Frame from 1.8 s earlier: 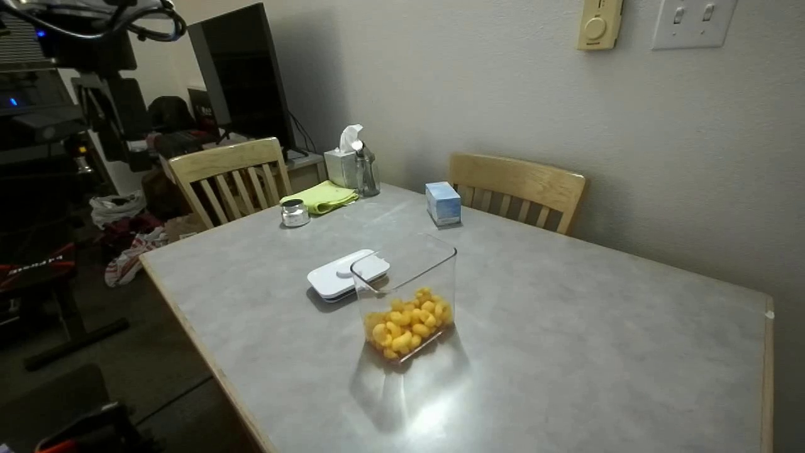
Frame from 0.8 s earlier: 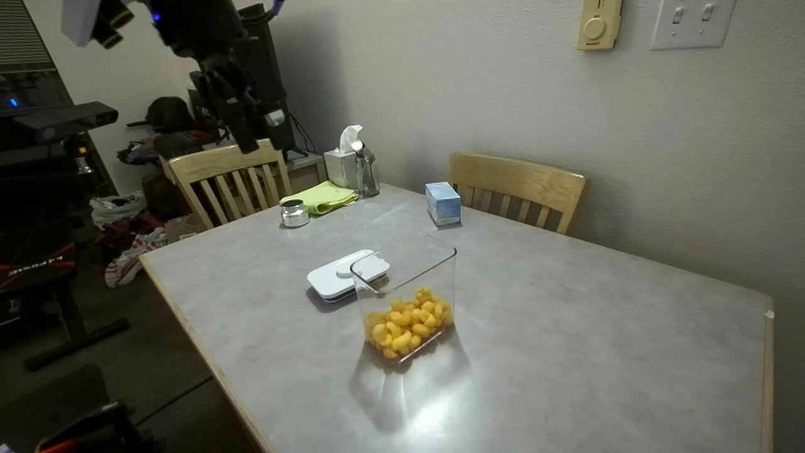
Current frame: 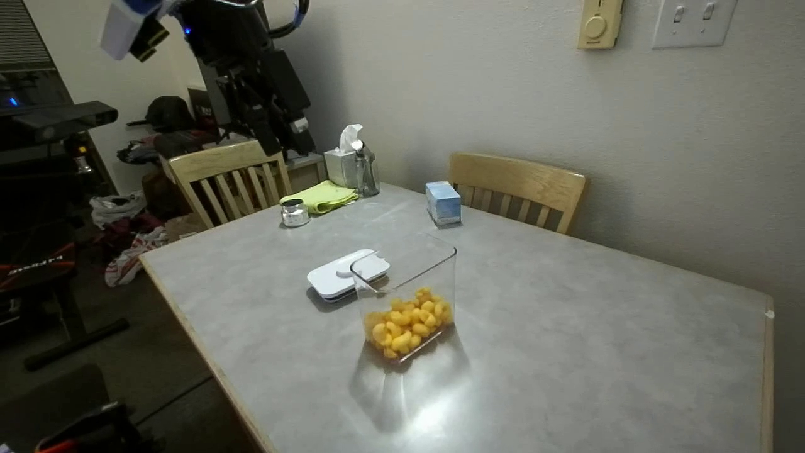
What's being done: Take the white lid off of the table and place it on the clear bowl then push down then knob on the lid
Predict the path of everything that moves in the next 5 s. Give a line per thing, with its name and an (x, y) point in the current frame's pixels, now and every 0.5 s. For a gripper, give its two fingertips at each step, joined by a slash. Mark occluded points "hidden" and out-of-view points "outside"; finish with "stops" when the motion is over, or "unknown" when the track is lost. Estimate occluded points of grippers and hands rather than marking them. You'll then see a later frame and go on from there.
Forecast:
black robot gripper: (273, 154)/(306, 152) (317, 156)/(353, 158) (343, 148)/(380, 151) (337, 151)/(372, 154) (329, 184)/(353, 193) (331, 209)/(345, 223) (331, 222)/(341, 238) (328, 229)/(339, 246) (328, 230)/(340, 246) (329, 237)/(341, 255) (331, 248)/(343, 268)

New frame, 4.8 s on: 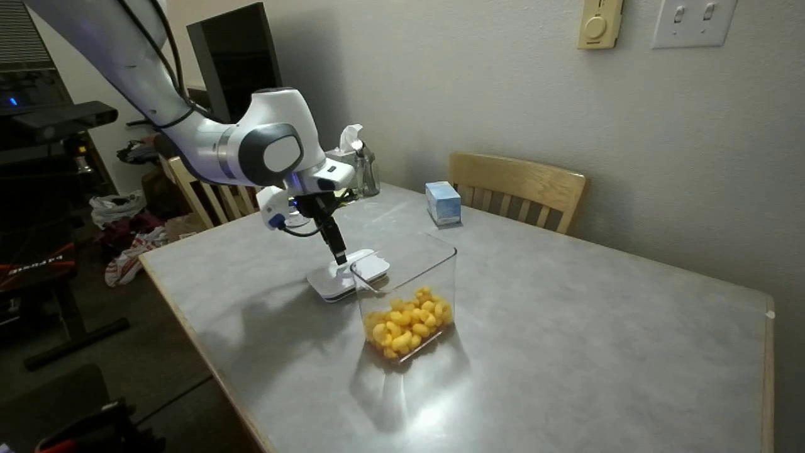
black robot gripper: (331, 244)/(342, 263) (332, 254)/(343, 274) (332, 253)/(343, 273) (349, 252)/(361, 271) (363, 251)/(376, 268) (360, 245)/(371, 260) (352, 263)/(371, 281) (348, 252)/(370, 274) (345, 255)/(367, 276) (347, 258)/(369, 278) (345, 260)/(362, 274)

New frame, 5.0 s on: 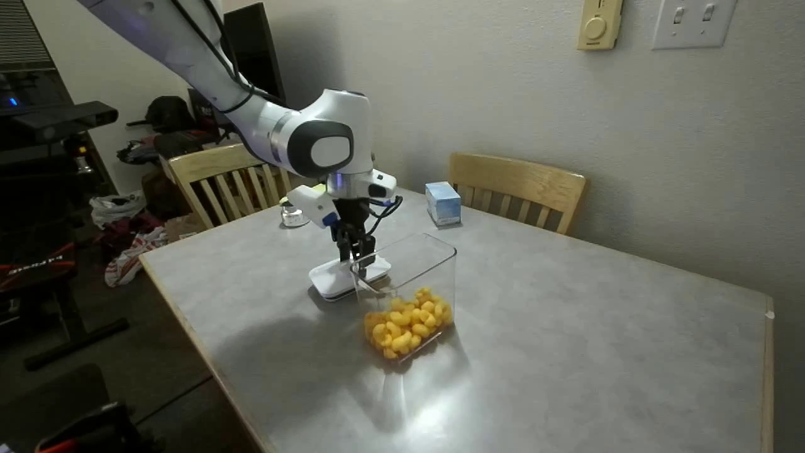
white lid with knob: (350, 274) (351, 271) (362, 255) (372, 226) (379, 208) (385, 194) (394, 192) (402, 193) (398, 222) (395, 252) (394, 270)
black robot gripper: (345, 260)/(362, 274) (346, 259)/(362, 271) (356, 242)/(373, 255) (364, 214)/(381, 222) (369, 195)/(388, 203) (375, 181)/(394, 189) (384, 179)/(405, 187) (391, 179)/(415, 188) (388, 206)/(412, 217) (385, 233)/(409, 247) (381, 248)/(411, 267)

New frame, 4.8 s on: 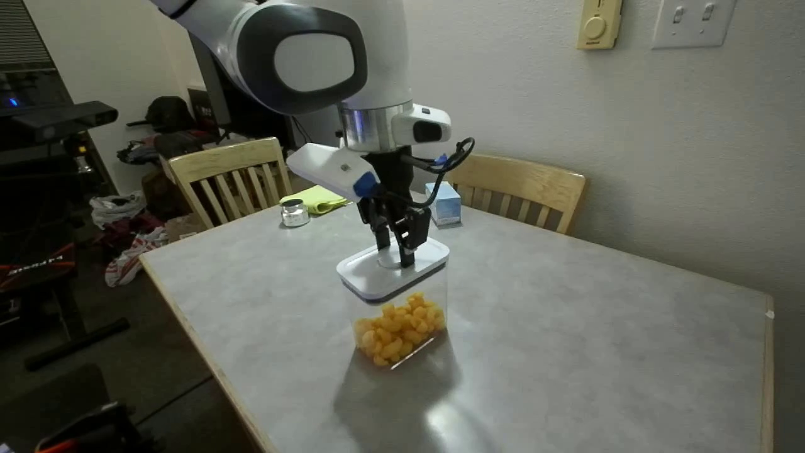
black robot gripper: (384, 249)/(407, 264) (377, 246)/(416, 271) (375, 232)/(414, 255) (376, 236)/(403, 253) (381, 249)/(395, 257) (392, 264)/(398, 266) (403, 266)/(409, 266) (414, 255)/(420, 253) (414, 242)/(428, 243) (403, 235)/(435, 243) (391, 229)/(443, 243)

